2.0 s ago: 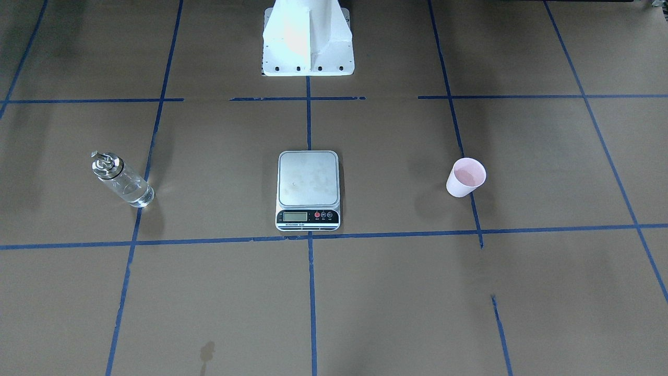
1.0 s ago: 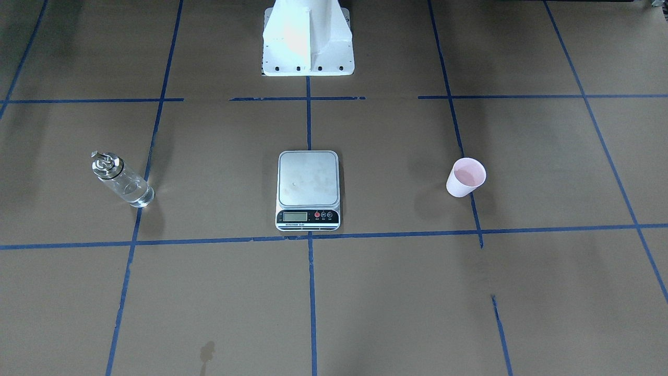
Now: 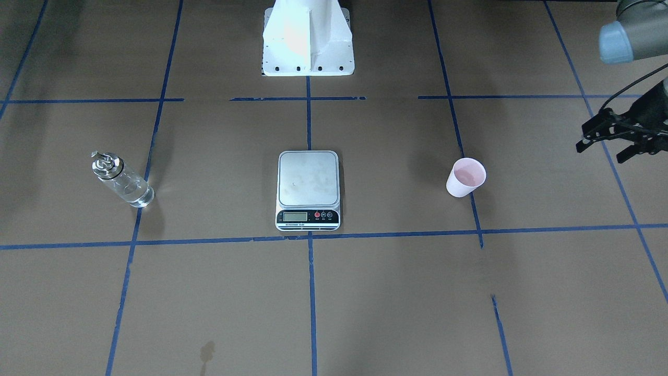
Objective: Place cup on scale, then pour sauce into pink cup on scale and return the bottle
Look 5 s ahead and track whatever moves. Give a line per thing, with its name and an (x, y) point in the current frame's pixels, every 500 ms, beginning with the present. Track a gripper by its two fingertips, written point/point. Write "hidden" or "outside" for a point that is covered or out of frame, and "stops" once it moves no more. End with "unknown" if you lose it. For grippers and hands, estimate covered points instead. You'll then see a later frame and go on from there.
pink cup: (466, 178) (466, 178) (466, 178) (465, 177) (464, 176) (463, 176) (452, 164) (416, 160) (363, 166) (311, 171) (311, 172)
robot's left gripper: (620, 160)/(582, 150) (538, 163)/(502, 155) (503, 173)/(469, 169) (500, 175)/(469, 171) (496, 176)/(468, 173) (481, 175)/(472, 174) (471, 162)/(469, 162) (425, 146)/(423, 146) (357, 151)/(355, 151) (328, 162)/(326, 162) (325, 163)/(321, 163)

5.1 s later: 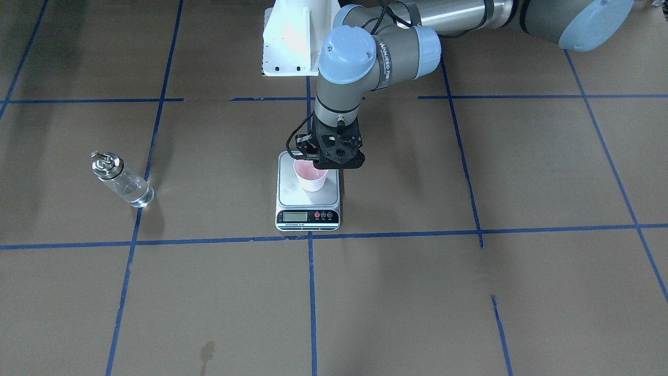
robot's left gripper: (325, 163)/(320, 163) (347, 152)/(318, 151) (402, 148)/(371, 146) (427, 154)/(395, 152) (430, 157)/(399, 156) (429, 157)/(397, 156) (426, 157)/(394, 155) (426, 157)/(394, 155) (428, 156)/(396, 154) stops
robot's right gripper: outside outside outside outside (44, 186)/outside (53, 147)/(17, 168) (91, 128)/(58, 151) (137, 127)/(105, 148) (138, 137)/(101, 153) (135, 141)/(95, 153) (144, 150)/(105, 161)

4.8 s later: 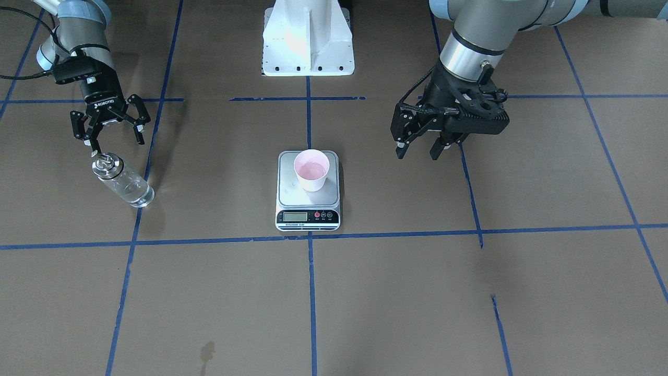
clear glass bottle with metal spout: (124, 181) (124, 181) (124, 181) (124, 181) (124, 181) (124, 181) (124, 181) (127, 180) (141, 181) (154, 182) (178, 182)
robot's right gripper: (141, 146)/(101, 157) (143, 155)/(104, 165) (142, 160)/(103, 169) (146, 170)/(107, 179) (150, 178)/(111, 186) (152, 186)/(112, 193) (149, 189)/(110, 196) (151, 195)/(120, 201) (152, 198)/(125, 204) (182, 198)/(155, 207) (228, 201)/(199, 209)

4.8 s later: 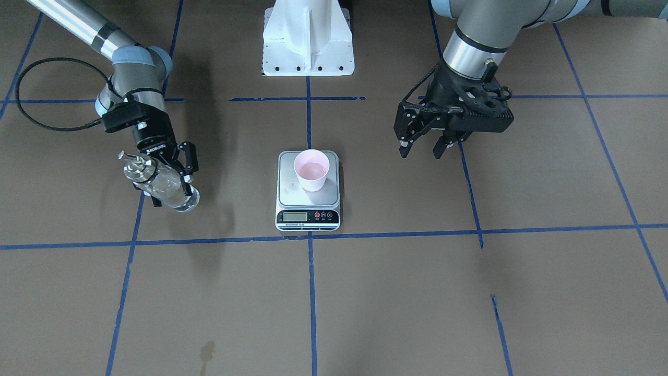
clear glass bottle with metal spout: (162, 183) (198, 181) (234, 179) (252, 177) (252, 175) (252, 172) (248, 170) (244, 168) stops
robot's left gripper: (434, 155)/(404, 154) (440, 158)/(411, 158) (448, 163)/(419, 162) (450, 163)/(421, 163) (450, 163)/(421, 162) (448, 160)/(419, 159) stops
robot's right gripper: (212, 199)/(184, 209) (242, 204)/(211, 208) (257, 203)/(226, 203) (264, 199)/(233, 198) (267, 193)/(236, 193) (260, 194)/(231, 192) (250, 191)/(226, 187) (239, 188)/(221, 181) (239, 185)/(225, 178) (234, 185)/(225, 177) (229, 187)/(223, 178)

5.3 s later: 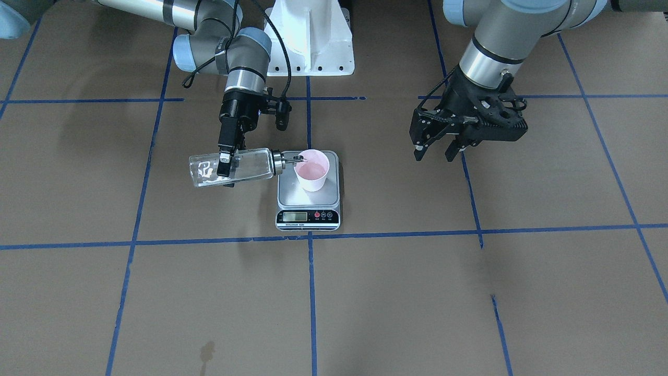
clear glass bottle with metal spout: (238, 167) (237, 166) (236, 165) (235, 164) (235, 163) (235, 161) (236, 159) (238, 159) (240, 162) (242, 164) (223, 160)
robot's right gripper: (228, 187)/(223, 178) (225, 186)/(223, 176) (222, 186)/(223, 175) (220, 183)/(225, 173) (220, 182)/(226, 172) (220, 181)/(226, 171) (221, 179)/(226, 167) (226, 181)/(224, 170) (231, 184)/(220, 175) (242, 184)/(223, 178) (249, 177)/(221, 173)

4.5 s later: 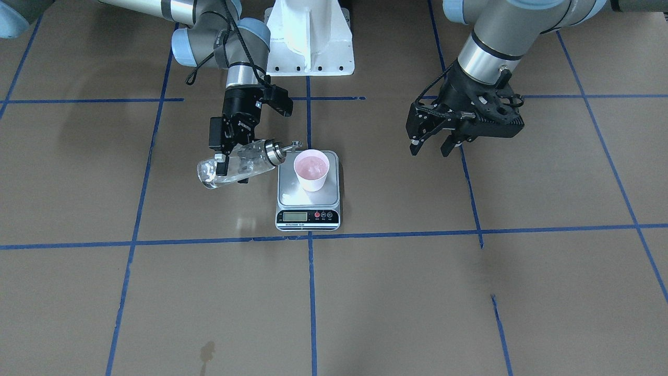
clear glass bottle with metal spout: (242, 164) (223, 160) (204, 156) (185, 152) (161, 164) (144, 174) (134, 181) stops
robot's right gripper: (242, 184)/(223, 178) (249, 177)/(221, 173) (238, 172)/(205, 170) (209, 174)/(177, 175) (181, 185)/(150, 184) (161, 199)/(132, 198) (152, 203)/(124, 202) stops

